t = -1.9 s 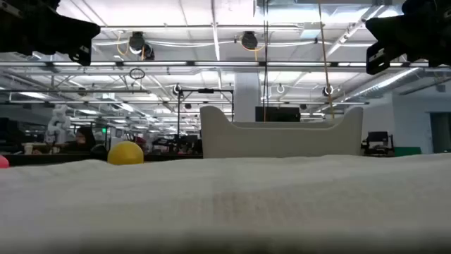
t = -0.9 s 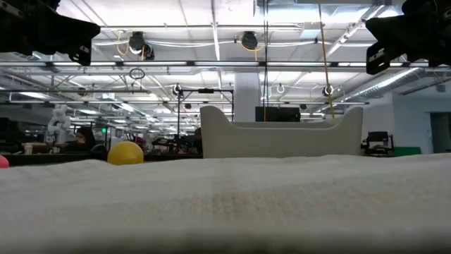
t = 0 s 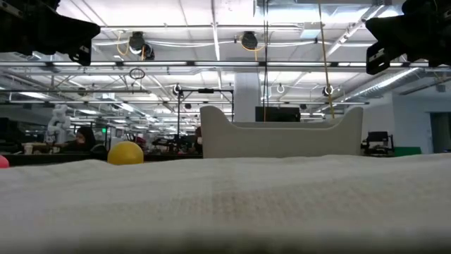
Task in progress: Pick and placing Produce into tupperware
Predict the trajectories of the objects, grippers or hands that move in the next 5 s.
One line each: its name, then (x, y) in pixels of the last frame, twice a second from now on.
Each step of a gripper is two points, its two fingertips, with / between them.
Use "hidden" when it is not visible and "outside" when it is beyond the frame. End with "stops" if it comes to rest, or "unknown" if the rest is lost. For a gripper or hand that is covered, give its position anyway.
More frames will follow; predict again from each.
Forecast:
robot's left gripper: (98, 29)/(96, 28) (98, 29)/(96, 28) (98, 29)/(96, 28) (98, 29)/(96, 28) (98, 29)/(96, 28) (99, 18)/(97, 17) (99, 10)/(97, 8) (109, 23)/(107, 21) (122, 28)/(122, 27) (144, 23)/(144, 22) (162, 47)/(162, 46)

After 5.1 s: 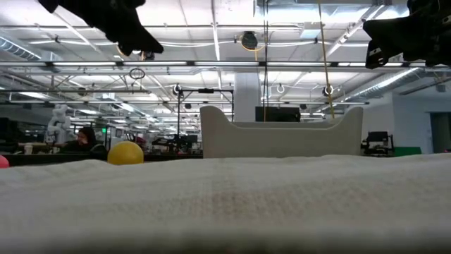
robot's left gripper: (164, 52)/(163, 51) (171, 63)/(171, 62) (178, 76)/(176, 75) (181, 68)/(179, 68) (180, 60)/(178, 60) (158, 72)/(156, 72) (145, 94)/(142, 94) (151, 91)/(143, 90) (167, 90)/(137, 83) (158, 110)/(115, 115) (146, 146)/(97, 155)

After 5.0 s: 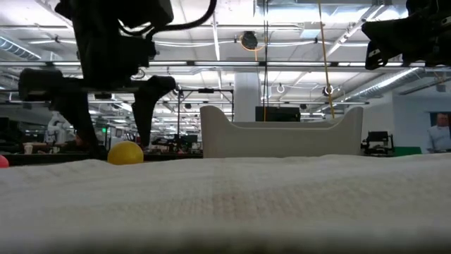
yellow lemon: (125, 157) (125, 157) (117, 156) (123, 148) (147, 122) (171, 95) (195, 80) (220, 65) (244, 66) (276, 83) (271, 108)
robot's left gripper: (146, 146)/(97, 155) (145, 167)/(93, 178) (142, 171)/(95, 180) (141, 165)/(110, 171) (160, 131)/(135, 135) (172, 100)/(154, 97) (195, 76)/(190, 65) (226, 80)/(225, 67) (253, 81)/(253, 69) (282, 97)/(281, 92) (275, 118)/(279, 121)
robot's right gripper: (362, 33)/(362, 33) (360, 36)/(360, 36) (360, 37)/(360, 37) (360, 37)/(360, 37) (360, 37)/(360, 37) (361, 38)/(361, 38) (360, 40)/(360, 40) (360, 41)/(360, 41) (359, 43)/(359, 43) stops

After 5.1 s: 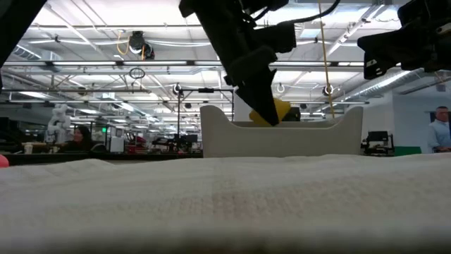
yellow lemon: (270, 113) (274, 118) (277, 123) (274, 123) hidden hidden hidden hidden hidden hidden hidden
robot's left gripper: (272, 120)/(276, 123) (281, 128)/(280, 133) (278, 135)/(281, 138) (274, 131)/(282, 135) (266, 147)/(275, 152) (264, 156)/(271, 160) (264, 158)/(270, 161) (262, 159)/(268, 161) stops
robot's right gripper: (359, 47)/(359, 47) (359, 49)/(358, 49) (358, 54)/(358, 54) (358, 54)/(358, 54) (358, 54)/(358, 54) stops

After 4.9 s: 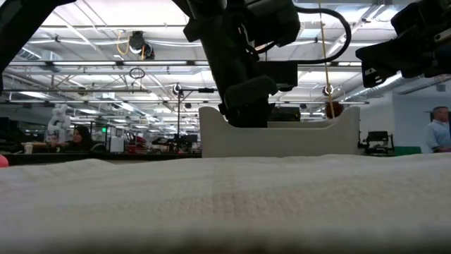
robot's left gripper: (262, 159)/(266, 162) (262, 159)/(266, 162) (258, 141)/(262, 141) (261, 105)/(261, 104) (243, 73)/(243, 73) outside (184, 9)/(184, 9) (131, 5)/(131, 5) (113, 41)/(113, 41) (109, 7)/(109, 7) outside
robot's right gripper: (358, 57)/(358, 57) (358, 57)/(358, 57) (358, 57)/(358, 57) (358, 59)/(358, 59) (358, 59)/(358, 59) (358, 60)/(358, 60) (358, 62)/(358, 62) (359, 49)/(359, 49) (359, 34)/(359, 34) (343, 47)/(343, 47) (341, 55)/(341, 55)

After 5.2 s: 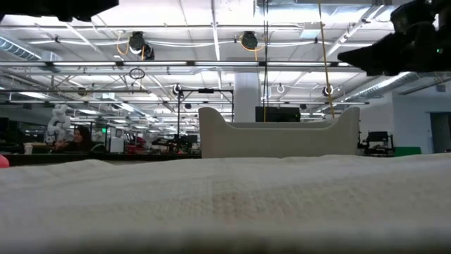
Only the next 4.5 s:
robot's left gripper: (119, 2)/(119, 2) (119, 6)/(119, 6) (126, 34)/(126, 34) (125, 39)/(125, 39) (125, 45)/(125, 45) (125, 49)/(125, 49) stops
robot's right gripper: (339, 59)/(339, 59) (326, 49)/(326, 49) (296, 63)/(296, 63) (291, 87)/(291, 87) (288, 101)/(288, 101) (276, 116)/(276, 116) (281, 129)/(276, 130) (285, 132)/(275, 136) (285, 137)/(274, 140) (288, 144)/(275, 145)

